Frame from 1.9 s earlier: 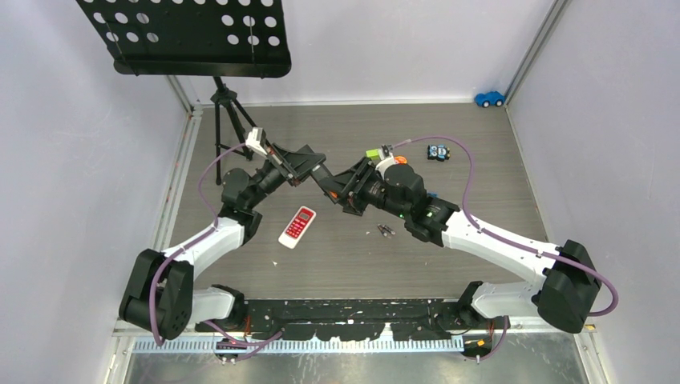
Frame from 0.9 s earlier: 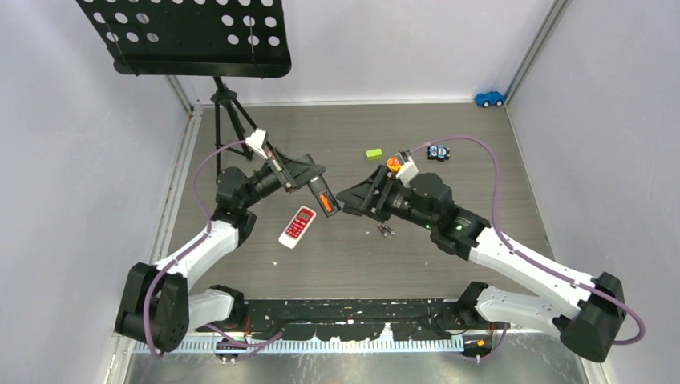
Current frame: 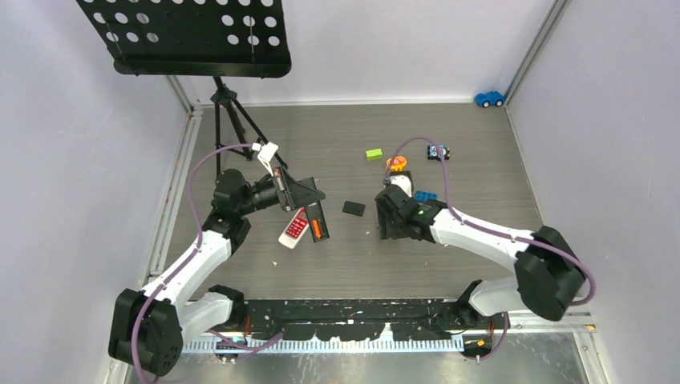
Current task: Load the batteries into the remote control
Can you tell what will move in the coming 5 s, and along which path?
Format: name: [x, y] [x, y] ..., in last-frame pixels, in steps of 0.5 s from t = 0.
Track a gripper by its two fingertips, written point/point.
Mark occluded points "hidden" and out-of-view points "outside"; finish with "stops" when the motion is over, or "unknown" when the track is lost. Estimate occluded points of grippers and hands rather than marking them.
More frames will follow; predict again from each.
small battery: hidden hidden hidden hidden hidden hidden hidden hidden hidden [322, 220] [318, 207]
robot's left gripper: [323, 193]/[324, 194] [325, 196]/[325, 196] [325, 195]/[326, 196] [321, 194]/[322, 193] [318, 199]/[319, 198] [317, 199]/[317, 197] [317, 200]/[317, 198] [317, 200]/[317, 199] [317, 200]/[317, 198] [313, 191]/[313, 189] [307, 180]/[305, 178]
robot's right gripper: [384, 231]/[401, 229] [381, 235]/[391, 232] [379, 230]/[379, 230] [356, 221]/[357, 221] [330, 231]/[330, 231] [331, 233]/[332, 233] [329, 235]/[332, 233] [328, 235]/[331, 233] [324, 234]/[333, 229] [335, 207]/[353, 207] [324, 199]/[334, 205]

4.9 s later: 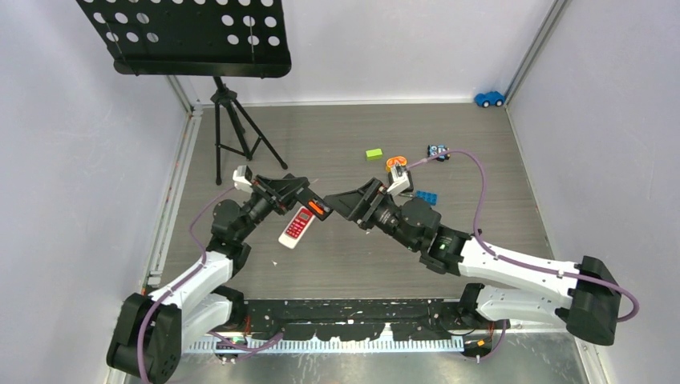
black remote control: [307, 197] [306, 196] [305, 196] [306, 199] [311, 206] [321, 214] [329, 217] [329, 214] [329, 211] [313, 202] [297, 204]
small battery: [318, 207] [317, 206] [316, 206] [318, 210] [321, 219] [327, 230] [331, 236] hidden [350, 261] [350, 261] hidden
robot's left gripper: [307, 180]/[306, 178] [306, 179]/[304, 177] [306, 180]/[305, 177] [307, 181]/[306, 178] [314, 185]/[315, 183] [324, 215]/[327, 214] [331, 210]/[335, 210] [329, 205]/[333, 205] [332, 204]/[336, 204] [311, 187]/[316, 187] [295, 188]/[300, 188]
robot's right gripper: [325, 198]/[336, 204] [321, 199]/[327, 204] [318, 201]/[322, 205] [315, 201]/[323, 208] [320, 208]/[337, 212] [341, 230]/[356, 231] [345, 240]/[360, 243] [349, 241]/[365, 246] [356, 241]/[369, 246] [354, 259]/[371, 265] [345, 259]/[360, 265]

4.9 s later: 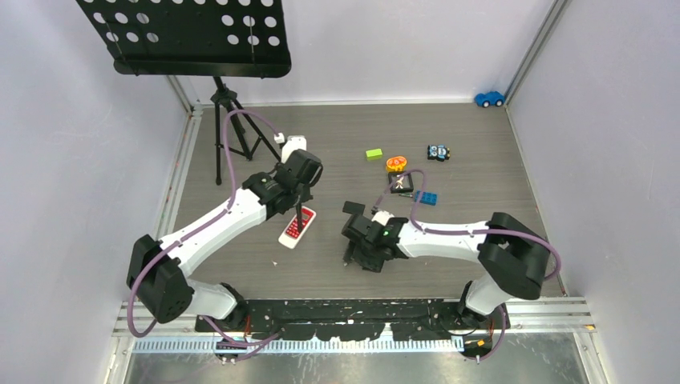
black remote control: [299, 204] [290, 206] [314, 211] [331, 216] [333, 218] [334, 220] [337, 218] [341, 205] [342, 189] stops
small battery: hidden hidden hidden hidden hidden hidden [343, 237] [348, 220] [351, 201] stops
robot's left gripper: [297, 189]/[302, 189] [289, 189]/[293, 189] [314, 192]/[318, 192] [344, 205]/[347, 204] [347, 206]/[349, 205] [347, 208]/[349, 207] [346, 208]/[348, 207] [350, 194]/[352, 192] [349, 168]/[349, 165] stops
robot's right gripper: [347, 260]/[364, 267] [345, 258]/[348, 259] [354, 243]/[354, 243] [349, 240]/[349, 240] [344, 242]/[344, 242] [341, 244]/[345, 243] [340, 241]/[350, 240] [352, 221]/[373, 226] [352, 209]/[362, 219] [349, 196]/[354, 206] [352, 194]/[354, 202]

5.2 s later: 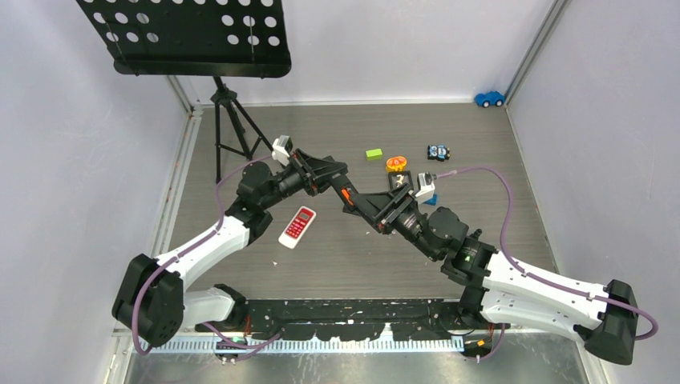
black remote control: [341, 186] [341, 187] [340, 191] [332, 203] [323, 215] [327, 213] [308, 204] [291, 200] [301, 205] [325, 213] [334, 214]
small battery: [350, 197] [351, 199] [349, 206] [340, 219] [327, 236] [337, 254] hidden hidden hidden hidden hidden
robot's left gripper: [347, 168]/[346, 165] [347, 170]/[347, 167] [348, 175]/[348, 173] [335, 188]/[338, 186] [326, 207]/[329, 207] [327, 205]/[331, 206] [309, 187]/[313, 187] [289, 187]/[293, 187] [295, 193]/[299, 192] [337, 201]/[340, 201] [344, 200]/[346, 199]
robot's right gripper: [351, 196]/[353, 203] [350, 195]/[353, 203] [348, 193]/[355, 205] [353, 211]/[365, 218] [353, 234]/[369, 239] [351, 241]/[366, 247] [340, 254]/[359, 254] [342, 261]/[348, 260] [347, 259]/[349, 259] [348, 240]/[351, 239] [346, 238]/[348, 237]

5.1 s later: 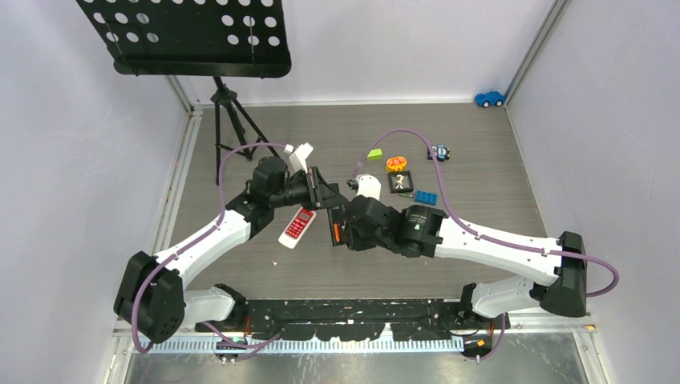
black remote control: [335, 214] [335, 216] [335, 215] [334, 207] [333, 199] [332, 191] [331, 191] [331, 192] stops
robot's left gripper: [344, 200]/[347, 200] [345, 203]/[347, 203] [344, 202]/[346, 201] [341, 192]/[342, 190] [339, 179]/[339, 176] [337, 175]/[337, 172] [337, 176]/[337, 173] [337, 176]/[337, 173] stops
robot's right gripper: [345, 237]/[347, 237] [341, 241]/[346, 240] [339, 239]/[355, 236] [351, 221]/[370, 225] [345, 210]/[357, 219] [349, 203]/[357, 214] [344, 204]/[351, 213] [343, 203]/[351, 214] [343, 201]/[351, 212] [342, 201]/[348, 210] [336, 200]/[339, 205]

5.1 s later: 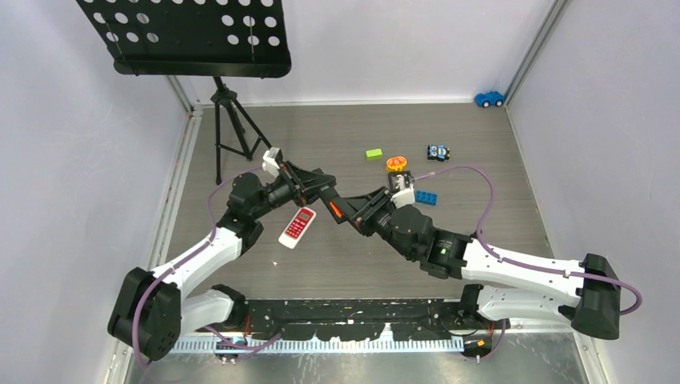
black remote control: [328, 196] [327, 196] [328, 205] [326, 210] [320, 211] [307, 213] [300, 216] [297, 212] [296, 214] [298, 214] [303, 204]
small battery: [338, 209] [336, 209] [334, 221] [331, 228] [326, 229] [315, 229] [309, 231] [306, 228] [303, 230] [306, 230] [312, 219]
robot's left gripper: [335, 181]/[335, 178] [334, 180]/[333, 177] [335, 192]/[335, 190] [337, 195]/[337, 195] [333, 196]/[334, 195] [306, 200]/[309, 199] [303, 201]/[305, 200] [299, 198]/[301, 197] [298, 200]/[300, 198] [301, 200]/[303, 198] [304, 189]/[306, 188]
robot's right gripper: [335, 199]/[337, 203] [332, 196]/[335, 200] [340, 209]/[351, 213] [331, 230]/[337, 228] [330, 228]/[346, 225] [357, 201]/[383, 196] [355, 216]/[373, 198] [358, 219]/[370, 201] [359, 214]/[365, 203] [362, 215]/[370, 206] [356, 202]/[367, 195]

